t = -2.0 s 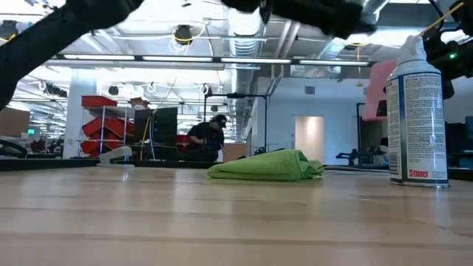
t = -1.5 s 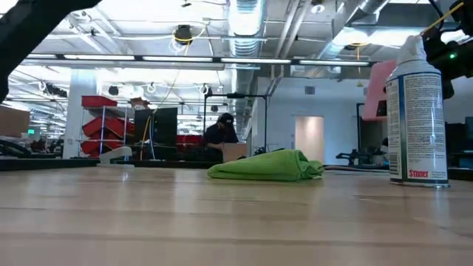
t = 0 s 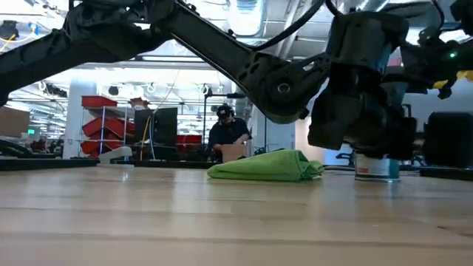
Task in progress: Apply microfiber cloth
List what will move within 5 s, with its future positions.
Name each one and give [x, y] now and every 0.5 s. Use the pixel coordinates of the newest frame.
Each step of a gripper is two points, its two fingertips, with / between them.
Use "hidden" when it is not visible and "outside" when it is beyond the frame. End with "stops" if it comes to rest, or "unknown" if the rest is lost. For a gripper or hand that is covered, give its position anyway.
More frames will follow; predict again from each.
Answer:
aerosol duster can: [377, 121] [341, 125] [333, 126] [327, 127] [302, 129] stops
pink smartphone: [383, 89] [382, 89] [381, 88] [379, 88] [378, 88] [377, 88] [377, 87] [377, 87] [377, 87] [376, 86] [373, 82]
left gripper: [395, 137]/[362, 137] [360, 130]/[327, 131] [353, 123]/[333, 124] [336, 126]/[324, 126] [305, 130]/[293, 129] [312, 124]/[302, 124] outside [373, 70]/[365, 63] outside [271, 22]/[266, 19] [270, 49]/[265, 47]
right gripper: [384, 88]/[388, 88] [381, 88]/[386, 88] [381, 87]/[386, 87] [381, 87]/[385, 87] [380, 87]/[384, 87] [380, 87]/[384, 87] [379, 86]/[384, 86] [379, 86]/[384, 86] [379, 85]/[383, 86] [378, 84]/[382, 85] [376, 80]/[380, 81]

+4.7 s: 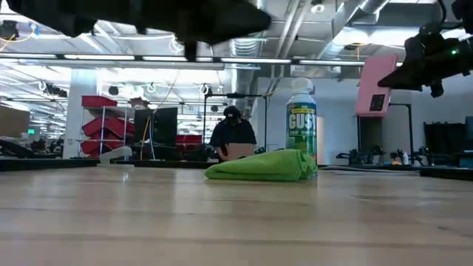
aerosol duster can: [302, 129] [302, 129] [302, 129] [302, 129] [302, 129] [302, 129] [302, 129] [303, 128] [310, 127] [317, 125] [322, 124]
pink smartphone: [375, 86] [372, 80] [369, 74] [364, 74] [359, 77] [358, 79] [358, 81] [359, 84] [361, 88] [362, 91] [364, 95]
left gripper: [271, 22]/[266, 19] [269, 67]/[265, 65] [267, 112]/[264, 110] [267, 131]/[264, 130] [268, 130]/[265, 128] [273, 117]/[270, 115] [286, 122]/[284, 120] [295, 125]/[293, 124] [287, 122]/[284, 121] [279, 119]/[276, 118] [270, 111]/[267, 110]
right gripper: [378, 83]/[382, 84] [375, 78]/[379, 79] [372, 72]/[377, 73] [368, 72]/[372, 73] [362, 75]/[367, 77] [361, 79]/[365, 79] [362, 81]/[366, 81] [362, 83]/[367, 83] [364, 86]/[368, 87] [365, 90]/[369, 90] [366, 93]/[371, 94]

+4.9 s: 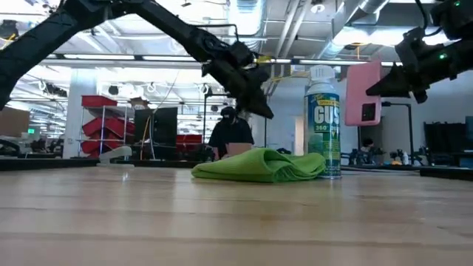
aerosol duster can: [322, 124] [322, 124] [322, 124] [321, 124] [320, 124] [293, 123] [250, 122] [207, 120] stops
green microfiber cloth: [260, 166] [260, 166] [260, 166] [260, 166] [260, 166] [231, 165] [184, 165] [137, 164] stops
pink smartphone: [364, 94] [365, 98] [364, 106] [360, 116] [356, 127] [333, 133] [297, 134] [260, 136] [298, 109] [317, 92] [319, 70]
left gripper: [273, 117]/[270, 116] [258, 87]/[255, 86] [253, 61]/[250, 60] [263, 42]/[261, 41] [274, 23]/[271, 22] outside outside outside [183, 52]/[180, 50] [160, 77]/[157, 75] [154, 106]/[151, 104]
right gripper: [366, 92]/[370, 93] [367, 97]/[372, 97] [366, 104]/[370, 104] [361, 113]/[365, 113] [355, 123]/[360, 123] [332, 128]/[337, 127] [297, 130]/[302, 129] [262, 132]/[267, 131] [300, 104]/[304, 104] [318, 87]/[323, 86] [320, 66]/[325, 67]

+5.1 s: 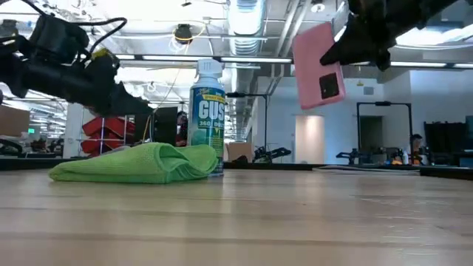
aerosol duster can: [207, 120] [207, 120] [207, 120] [209, 119] [212, 118] [215, 116] [219, 115] [233, 112] [236, 112] [255, 114] [268, 117]
pink smartphone: [319, 66] [319, 64] [320, 65] [323, 67] [327, 70] [330, 73] [330, 72] [332, 75] [339, 84] [340, 82] [346, 87]
left gripper: [154, 112]/[152, 110] [165, 119]/[162, 118] [190, 128]/[187, 127] [191, 132]/[188, 131] [188, 135]/[185, 134] [184, 138]/[181, 137] [200, 132]/[197, 130] [208, 107]/[202, 112] [221, 83]/[194, 113] [269, 123]/[234, 129] [268, 135]/[252, 130]
right gripper: [320, 62]/[324, 63] [321, 61]/[325, 61] [322, 61]/[326, 62] [325, 63]/[329, 64] [328, 66]/[333, 67] [332, 69]/[336, 69] [331, 68]/[336, 69] [334, 71]/[338, 72] [341, 79]/[345, 79] [341, 78]/[346, 78] [347, 84]/[351, 83]

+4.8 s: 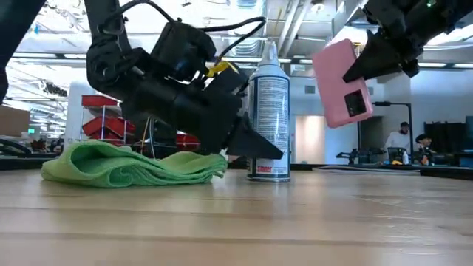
pink smartphone: [342, 83] [352, 92] [362, 88] [337, 79] [304, 68] [281, 70] [265, 64] [263, 28] [257, 25] [255, 16] [256, 16]
left gripper: [282, 155]/[257, 152] [245, 104]/[243, 98] [228, 110]/[225, 107] [232, 96]/[230, 94] [242, 76]/[239, 75] [250, 64]/[247, 63] [253, 45]/[250, 44] [256, 41]/[252, 41] [262, 43]/[256, 43] [264, 49]/[257, 49] [267, 49]/[259, 49]
right gripper: [343, 80]/[347, 80] [353, 89]/[357, 89] [362, 81]/[367, 81] [338, 71]/[343, 71] [306, 59]/[311, 61] [282, 60]/[288, 62] [268, 54]/[274, 56] [270, 10]/[275, 14] [265, 7]/[271, 11] [264, 0]/[270, 1] [266, 0]/[272, 0]

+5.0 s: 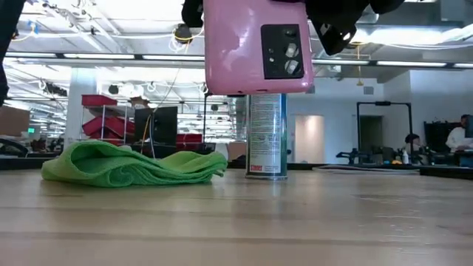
pink smartphone: [256, 16] [262, 12] [263, 15] [262, 10] [264, 12] [266, 13] [270, 12] [273, 11] [285, 14] [308, 24] [326, 31]
left gripper: [267, 49]/[259, 49] [270, 52]/[262, 52] [271, 53]/[264, 53] [268, 52]/[260, 52] [266, 41]/[259, 41] [270, 38]/[262, 38] outside outside outside outside [164, 69]/[146, 98]
right gripper: [266, 0]/[272, 0] [273, 0]/[279, 0] [274, 0]/[280, 0] [273, 0]/[279, 0] [275, 0]/[281, 0] [277, 0]/[283, 0] [281, 0]/[287, 0] [285, 0]/[291, 0] [296, 2]/[301, 3] [316, 8]/[322, 11] [333, 13]/[338, 17]

